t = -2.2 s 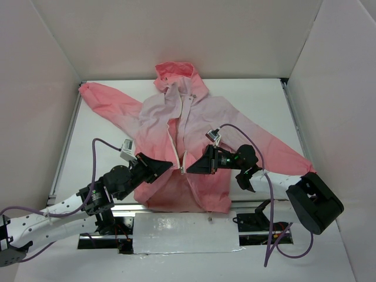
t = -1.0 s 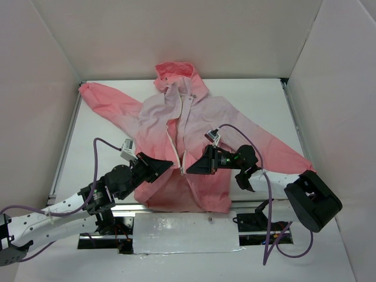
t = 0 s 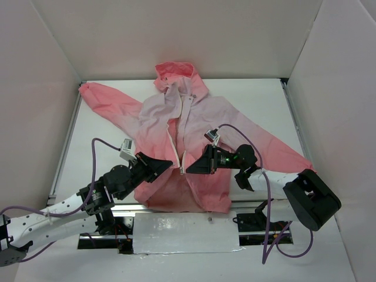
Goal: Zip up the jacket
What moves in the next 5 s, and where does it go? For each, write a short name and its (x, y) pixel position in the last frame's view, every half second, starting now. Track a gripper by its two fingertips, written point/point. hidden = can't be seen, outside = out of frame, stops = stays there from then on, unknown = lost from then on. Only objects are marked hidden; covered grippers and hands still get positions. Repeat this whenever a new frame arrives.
robot's left gripper: (171, 161)/(171, 161) (170, 161)/(171, 161) (170, 160)/(170, 160) (170, 159)/(170, 159) (170, 161)/(170, 161) (170, 161)/(171, 161) (171, 161)/(171, 161) (174, 166)/(174, 166) (178, 171)/(178, 171) (178, 175)/(178, 175) (182, 182)/(182, 182)
robot's right gripper: (185, 170)/(185, 170) (185, 168)/(185, 168) (185, 169)/(185, 169) (185, 169)/(185, 169) (184, 168)/(184, 168) (184, 166)/(184, 166) (183, 160)/(183, 160) (184, 163)/(184, 163) (187, 171)/(187, 171) (189, 173)/(189, 173) (189, 179)/(189, 179)

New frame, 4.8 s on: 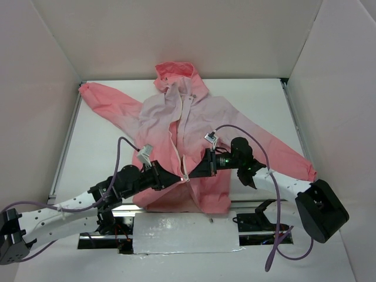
robot's left gripper: (180, 177)/(180, 177) (181, 182)/(181, 182) (181, 183)/(181, 183) (182, 185)/(182, 185) (182, 185)/(183, 185) (182, 185)/(183, 185) (184, 185)/(184, 185) stops
robot's right gripper: (189, 175)/(189, 175) (190, 180)/(190, 180) (190, 181)/(190, 181) (190, 178)/(193, 179) (195, 176)/(204, 177) (208, 168)/(219, 172) (192, 193)/(202, 198) (186, 190)/(194, 195) (187, 189)/(193, 194) stops

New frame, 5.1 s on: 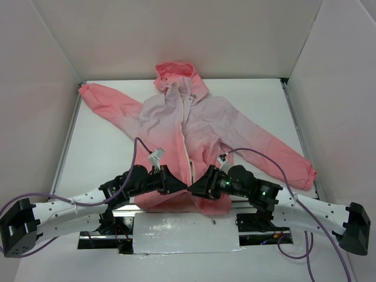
robot's left gripper: (186, 185)/(187, 185) (186, 185)/(187, 185) (186, 185)/(187, 185) (187, 185)/(187, 185) (187, 185)/(187, 185) (187, 185)/(187, 185) (187, 185)/(187, 185) (187, 185)/(187, 185) (188, 181)/(188, 181) (189, 177)/(189, 177) (188, 182)/(188, 182)
robot's right gripper: (188, 189)/(192, 193) (188, 188)/(192, 192) (189, 190)/(191, 191) (190, 189)/(192, 191) (191, 191)/(192, 192) (191, 190)/(192, 191) (192, 191)/(192, 191) (191, 189)/(191, 189) (192, 179)/(192, 179) (191, 170)/(191, 170) (184, 161)/(184, 161)

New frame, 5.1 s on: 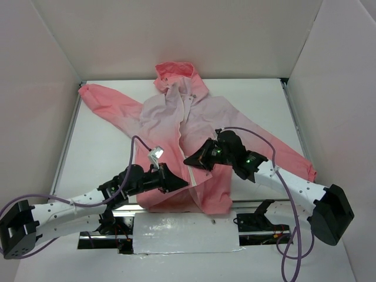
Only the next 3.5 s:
pink ombre hooded jacket: (190, 139) (190, 139) (190, 139) (195, 140) (207, 137) stops
robot's left gripper: (188, 183)/(188, 183) (187, 188)/(187, 188) (181, 191)/(181, 191) (171, 196)/(171, 196) (171, 193)/(171, 193) (153, 191)/(170, 191) (109, 136)/(129, 126) (80, 136)/(102, 124)
robot's right gripper: (185, 161)/(185, 161) (186, 153)/(186, 153) (184, 129)/(184, 129) (198, 82)/(198, 82) (223, 50)/(223, 50) (234, 31)/(234, 47) (242, 44)/(255, 56) (280, 145)/(302, 149)

